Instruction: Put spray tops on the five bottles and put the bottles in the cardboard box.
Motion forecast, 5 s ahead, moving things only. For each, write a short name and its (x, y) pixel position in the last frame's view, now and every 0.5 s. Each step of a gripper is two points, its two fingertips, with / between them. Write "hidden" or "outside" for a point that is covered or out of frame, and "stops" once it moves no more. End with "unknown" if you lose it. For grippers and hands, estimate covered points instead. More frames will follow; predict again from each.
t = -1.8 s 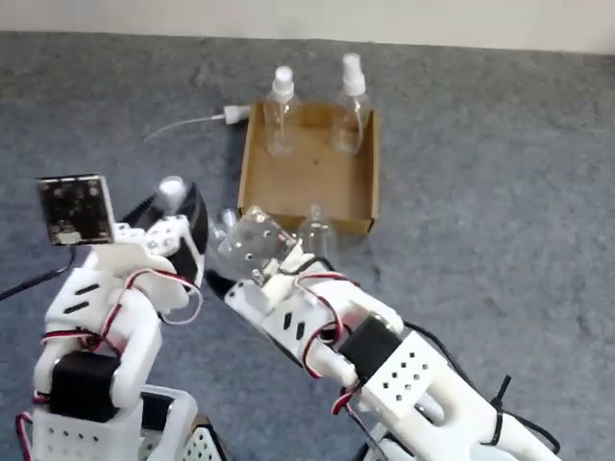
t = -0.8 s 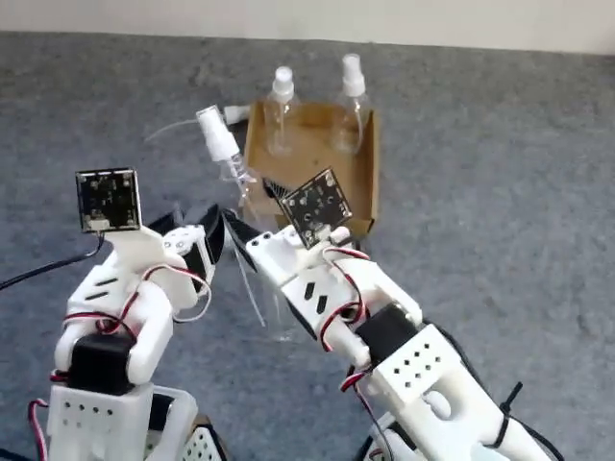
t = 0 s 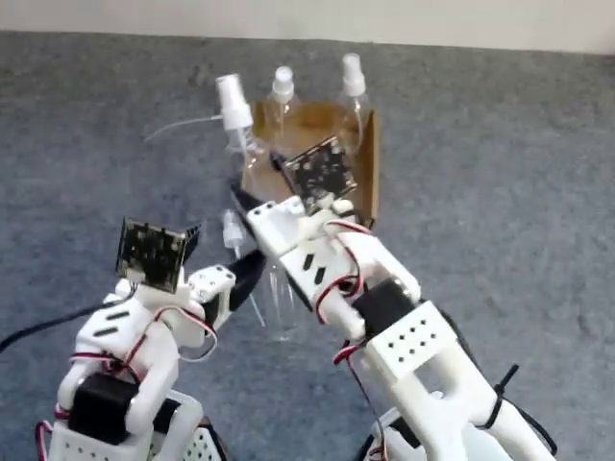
white spray top: (236, 112) (253, 99) (270, 86) (282, 79) (274, 95) (273, 114) (277, 114) (280, 121) stops
clear plastic bottle: (258, 179) (268, 164) (278, 149) (284, 138) (279, 146) (282, 159) (283, 159) (283, 164) stops
left gripper: (201, 224)/(264, 252) (172, 232)/(217, 249) (144, 241)/(170, 246) (122, 250)/(133, 246) (127, 257)/(137, 254) stops
right gripper: (231, 182)/(273, 154) (243, 162)/(285, 139) (255, 141)/(298, 123) (264, 126)/(305, 112) (259, 137)/(297, 120) (260, 154)/(296, 137) (262, 154)/(298, 137) (260, 155)/(302, 137) (261, 160)/(308, 140) (269, 167)/(318, 148) (276, 174)/(327, 157)

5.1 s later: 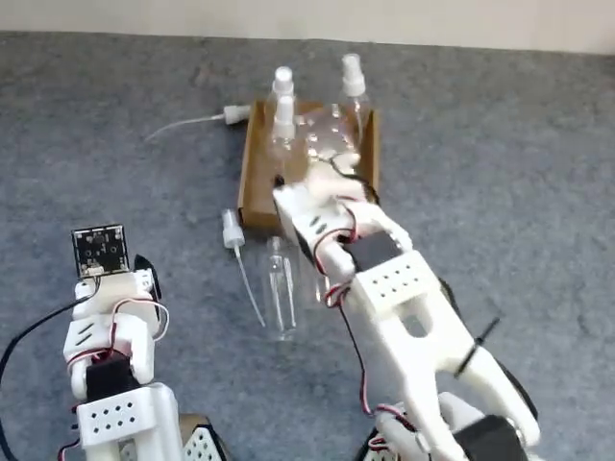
white spray top: (236, 246) (236, 246) (236, 246) (236, 246) (236, 247) (235, 247) (235, 247) (232, 247) (213, 246) (195, 245) (187, 267)
clear plastic bottle: (317, 257) (317, 257) (317, 257) (341, 254) (372, 251) (402, 252) (433, 272) (457, 288) (455, 288) (454, 288) (455, 283)
left gripper: (128, 258)/(138, 255) (128, 258)/(138, 255) (128, 258)/(138, 255) (127, 257)/(137, 253) (126, 256)/(136, 252) (130, 253)/(143, 248) (157, 239)/(182, 237) (178, 229)/(213, 229) (181, 233)/(212, 233) (184, 236)/(211, 237) (178, 257)/(202, 265)
right gripper: (278, 176)/(329, 158) (292, 233)/(341, 219) (297, 265)/(339, 251) (322, 272)/(362, 259) (351, 273)/(391, 262) (381, 277)/(421, 268) (410, 294)/(447, 289) (433, 307)/(469, 305) (432, 307)/(467, 305) (430, 307)/(466, 305) (432, 301)/(467, 299)

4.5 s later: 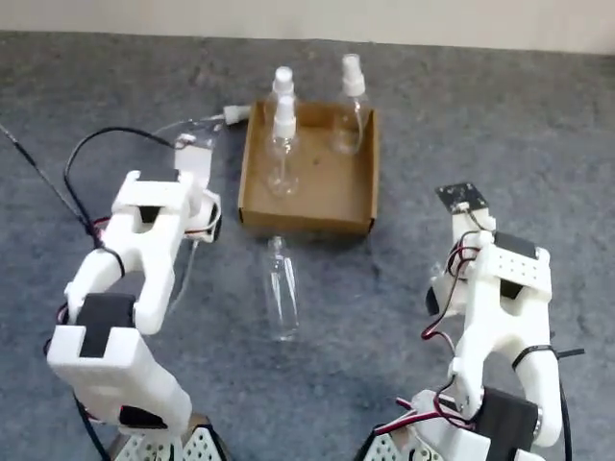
white spray top: (195, 245) (187, 267) (186, 265) (184, 269) (179, 264) (174, 282) (171, 301) (170, 304) (170, 306) (159, 291) (143, 265)
clear plastic bottle: (454, 288) (455, 283) (457, 275) (457, 275) (458, 275) hidden hidden hidden hidden hidden hidden
left gripper: (184, 236)/(211, 237) (178, 257)/(202, 265) (181, 249)/(206, 255) (184, 241)/(208, 245) (179, 238)/(202, 242) (169, 254)/(194, 256) (165, 269)/(190, 271) (162, 270)/(187, 273) (161, 273)/(184, 276) (148, 259)/(173, 260) (127, 231)/(155, 230)
right gripper: (430, 307)/(466, 305) (432, 301)/(467, 299) (434, 291)/(469, 290) (434, 291)/(469, 290) (435, 291)/(470, 290) (442, 278)/(476, 279) (445, 284)/(478, 284) (441, 303)/(474, 300) (439, 308)/(473, 305) (412, 297)/(448, 289) (368, 280)/(406, 264)

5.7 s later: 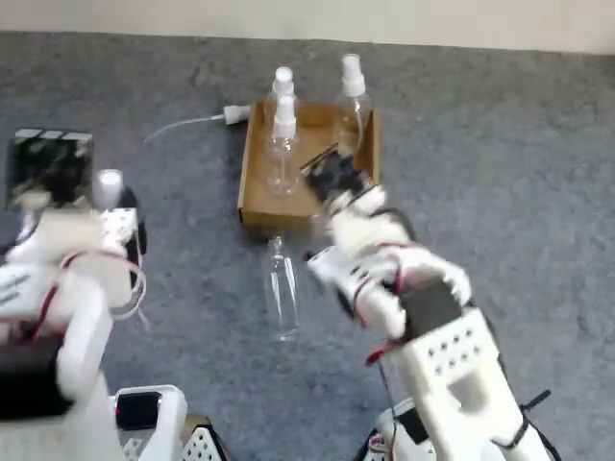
white spray top: (120, 229) (144, 203) (173, 197) (207, 211) (232, 233) (202, 203) (227, 231) (233, 236) (233, 236) (228, 242) (200, 241)
clear plastic bottle: (344, 257) (299, 297) (281, 313) (281, 312) (285, 303) (293, 291) (294, 294) (329, 293) (338, 293) stops
left gripper: (96, 192)/(129, 187) (106, 169)/(143, 163) (135, 164)/(172, 159) (178, 175)/(209, 172) (194, 197)/(216, 197) (95, 203)/(123, 197) (73, 218)/(104, 221) (154, 198)/(184, 197) (195, 197)/(224, 196) (203, 210)/(228, 208) (188, 218)/(212, 218)
right gripper: (307, 255)/(348, 229) (258, 297)/(298, 264) (238, 313)/(279, 279) (237, 311)/(279, 277) (238, 296)/(280, 264) (246, 279)/(284, 247) (251, 288)/(289, 256) (288, 291)/(327, 260) (297, 291)/(336, 261) stops

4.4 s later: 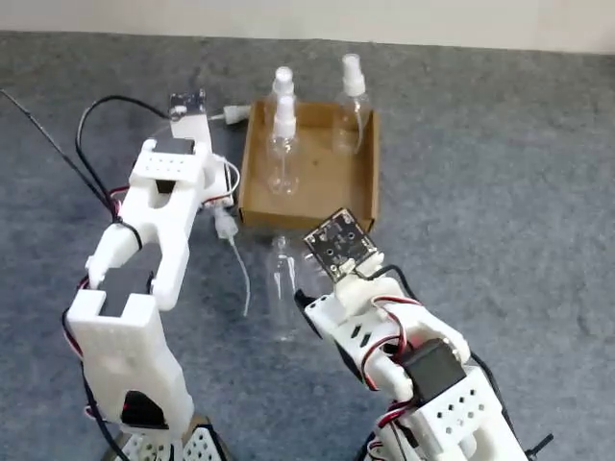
white spray top: (232, 239) (212, 252) (150, 200) (134, 216) (143, 200) (193, 198) (215, 233) (239, 249) (245, 255) (250, 248) (266, 227)
clear plastic bottle: (338, 293) (338, 293) (334, 286) (289, 300) (272, 326) (272, 326) (278, 317) (285, 309) (289, 303) (290, 300) (298, 285)
left gripper: (203, 206)/(229, 204) (202, 228)/(226, 228) (133, 178)/(159, 178) (108, 176)/(147, 170) (108, 166)/(149, 155) (163, 161)/(201, 152) (183, 200)/(222, 193) (211, 220)/(245, 218) (217, 232)/(251, 233) (212, 232)/(250, 235) (201, 228)/(245, 232)
right gripper: (297, 291)/(336, 261) (297, 291)/(336, 261) (293, 282)/(333, 254) (252, 297)/(290, 266) (212, 323)/(237, 283) (211, 324)/(235, 284) (222, 311)/(247, 276) (230, 302)/(257, 266) (237, 298)/(264, 260) (242, 291)/(272, 254) (253, 271)/(289, 238)

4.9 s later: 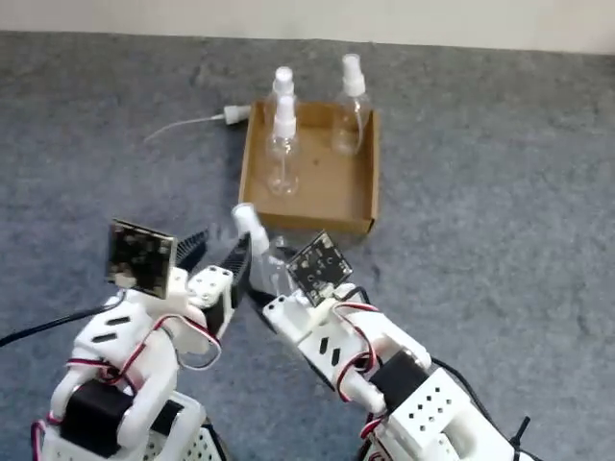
white spray top: (256, 240) (309, 177) (270, 145) (245, 129) (286, 154) (344, 109) (346, 113) (344, 123) hidden hidden hidden
clear plastic bottle: (291, 297) (324, 240) (288, 208) (262, 190) (286, 207) (337, 159) (335, 156) (337, 164) stops
left gripper: (208, 230)/(249, 233) (177, 221)/(228, 225) (196, 223)/(256, 236) (211, 224)/(279, 245) (208, 224)/(273, 241) (185, 234)/(229, 236) (171, 252)/(194, 244) stops
right gripper: (245, 285)/(279, 249) (287, 216)/(330, 193) (253, 191)/(297, 170) (229, 175)/(275, 157) (258, 185)/(304, 172) (317, 138)/(359, 131) (320, 142)/(357, 136) (318, 152)/(356, 146) (318, 152)/(359, 145) (319, 145)/(363, 137) (319, 127)/(365, 119)

